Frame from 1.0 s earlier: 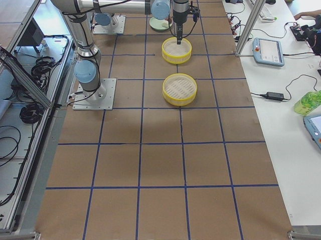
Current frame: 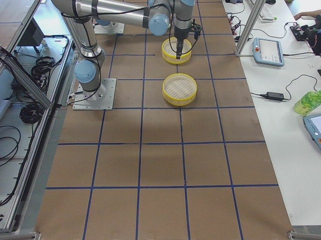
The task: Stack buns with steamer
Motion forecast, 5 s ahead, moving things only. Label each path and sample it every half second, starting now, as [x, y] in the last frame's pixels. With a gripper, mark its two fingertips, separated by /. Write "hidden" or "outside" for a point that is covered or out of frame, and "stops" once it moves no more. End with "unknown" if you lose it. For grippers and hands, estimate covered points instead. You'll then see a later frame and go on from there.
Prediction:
yellow steamer tray: [180, 89] [180, 89] [180, 89] [180, 89] [180, 83] [180, 73] [181, 64] [180, 57] [179, 50] [179, 48] [179, 46]
right gripper: [178, 59]/[178, 55] [182, 91]/[183, 86] [183, 104]/[183, 99] [183, 104]/[183, 101] [183, 97]/[183, 95] [183, 88]/[183, 86] [183, 79]/[183, 77] [183, 70]/[183, 68] [183, 63]/[183, 61] [182, 59]/[182, 57] [182, 56]/[182, 54]
left gripper: outside [166, 7]/[166, 4] [161, 18]/[161, 15] [161, 23]/[162, 21] [165, 22]/[166, 19] [169, 18]/[169, 15] [173, 14]/[173, 12] [174, 25]/[174, 22] [175, 33]/[175, 30] [173, 29]/[173, 26] [171, 24]/[171, 22]

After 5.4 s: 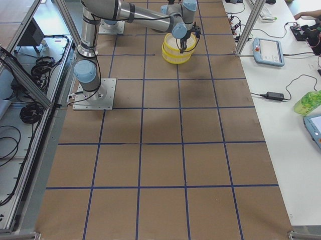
right gripper: [182, 53]/[182, 52] [181, 54]/[181, 52] [180, 54]/[180, 52] [179, 52]/[179, 49] [178, 45]/[178, 42] [175, 44]/[175, 41] stops
left gripper: [169, 20]/[169, 18] [171, 18]/[171, 16] [173, 16]/[173, 14] [176, 17]/[176, 15] [181, 25]/[181, 22] [183, 28]/[183, 25] outside outside outside outside outside

